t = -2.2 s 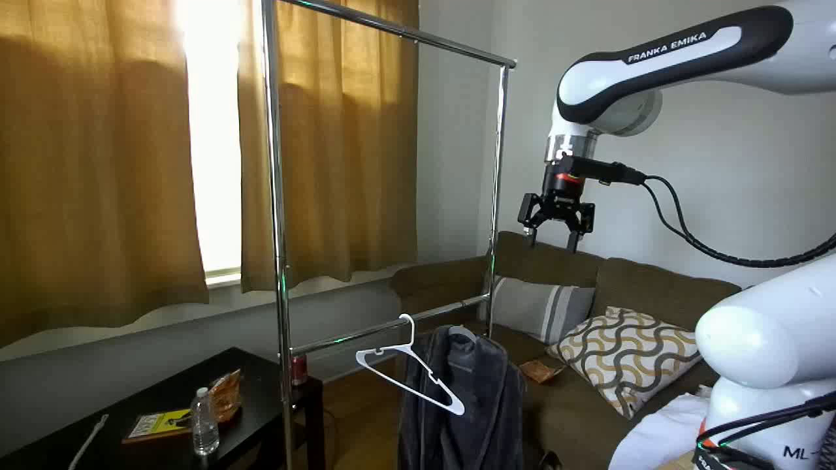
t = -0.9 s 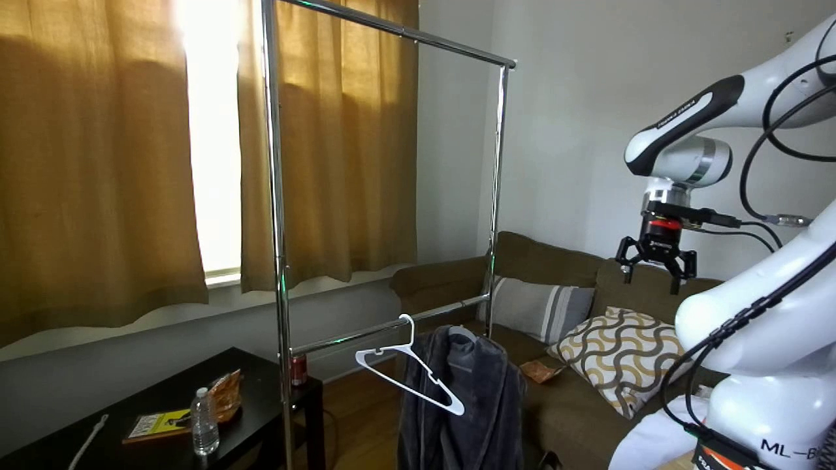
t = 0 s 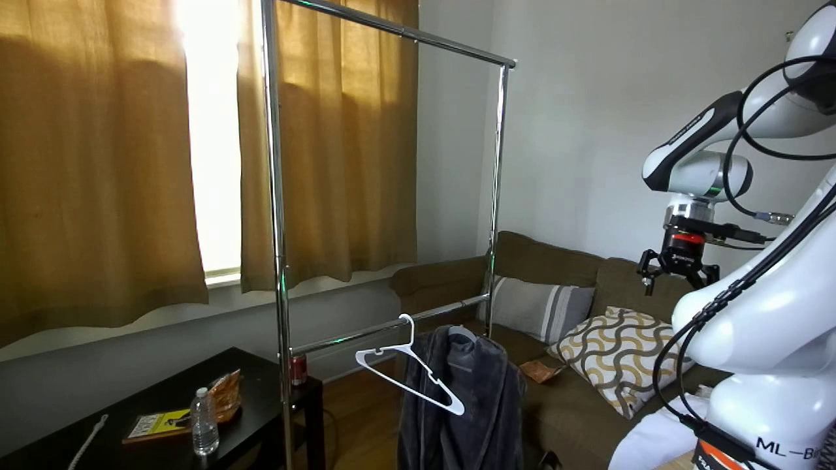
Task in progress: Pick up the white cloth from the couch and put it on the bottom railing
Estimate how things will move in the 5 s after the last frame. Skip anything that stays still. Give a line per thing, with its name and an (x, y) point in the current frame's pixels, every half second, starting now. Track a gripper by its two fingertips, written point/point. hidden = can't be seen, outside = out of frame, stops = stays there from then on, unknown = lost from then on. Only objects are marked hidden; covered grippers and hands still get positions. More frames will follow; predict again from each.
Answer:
gripper: (694, 309)/(651, 298) (707, 322)/(667, 319) (711, 342)/(675, 340) (709, 341)/(673, 339) (706, 361)/(674, 355) (720, 378)/(689, 369) (722, 385)/(693, 375) (722, 383)/(693, 374) (748, 399)/(719, 392) (771, 407)/(741, 402) (759, 415)/(730, 411)

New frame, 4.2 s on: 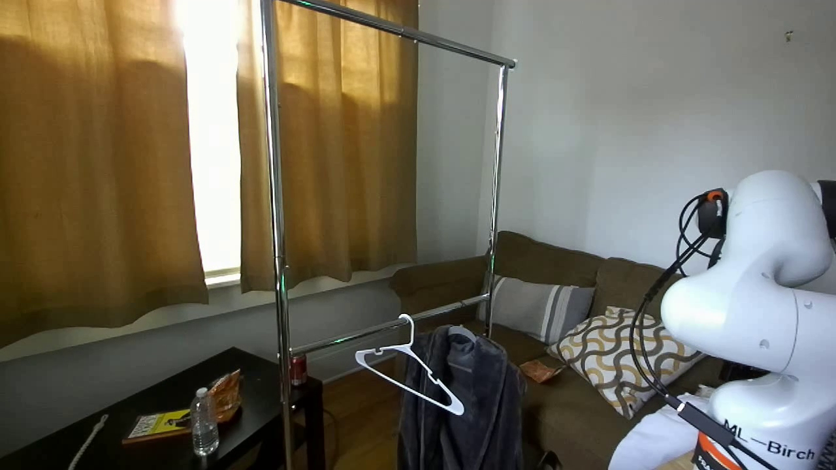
white cloth: (671, 437) (671, 437) (671, 437) (671, 437) (671, 437) (671, 436) (670, 432) (669, 422) (662, 411) (658, 407) (645, 397)
gripper: (761, 407)/(731, 401) (772, 407)/(742, 403) (748, 420)/(720, 414) (735, 422)/(709, 414) (725, 424)/(712, 419) (713, 419)/(711, 418) (702, 397)/(700, 396) (690, 372)/(688, 372) (676, 355)/(674, 354) (676, 355)/(674, 354) (657, 333)/(655, 332)

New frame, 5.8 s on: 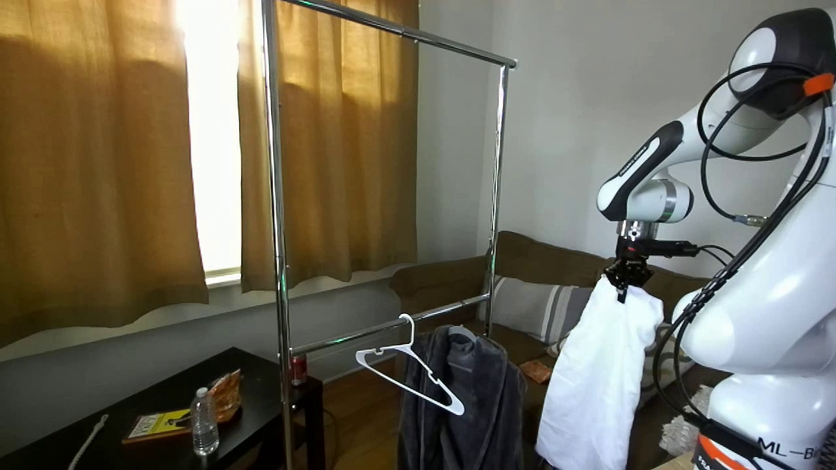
white cloth: (596, 379) (601, 380) (593, 373) (577, 366) (560, 361) (544, 356) (506, 329) (463, 312) (441, 304) (435, 304) (430, 309)
gripper: (623, 303)/(622, 303) (619, 305)/(617, 305) (605, 294)/(603, 295) (574, 277)/(573, 278) (551, 268)/(551, 270) (550, 267)/(550, 268) (508, 236)/(508, 237) (463, 222)/(464, 223) (445, 217)/(446, 218) (422, 199)/(422, 200) (409, 221)/(410, 222)

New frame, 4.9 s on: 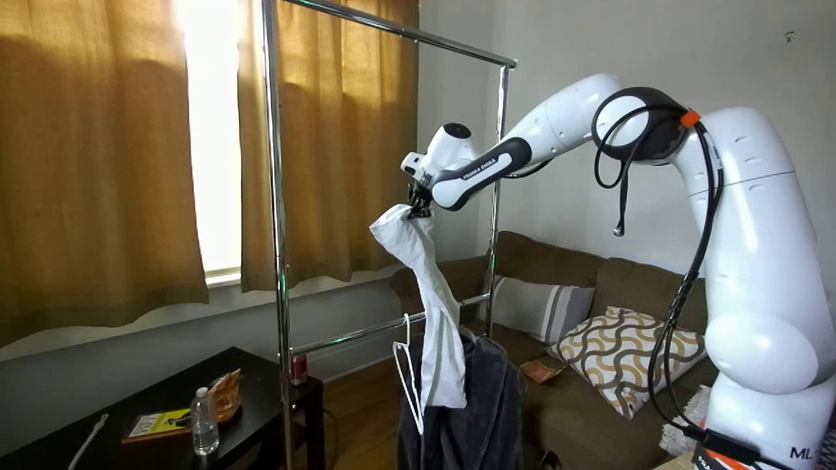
white cloth: (431, 304) (427, 321) (428, 333) (428, 332) (423, 324) (423, 336) (423, 361) stops
gripper: (410, 215)/(410, 217) (408, 241)/(408, 242) (407, 254)/(407, 255) (407, 253)/(407, 254) (395, 248)/(395, 249) (390, 270)/(390, 272) (389, 269)/(392, 280) (393, 255)/(396, 275) (404, 252)/(403, 269) (421, 255)/(414, 270) (435, 255)/(425, 270)

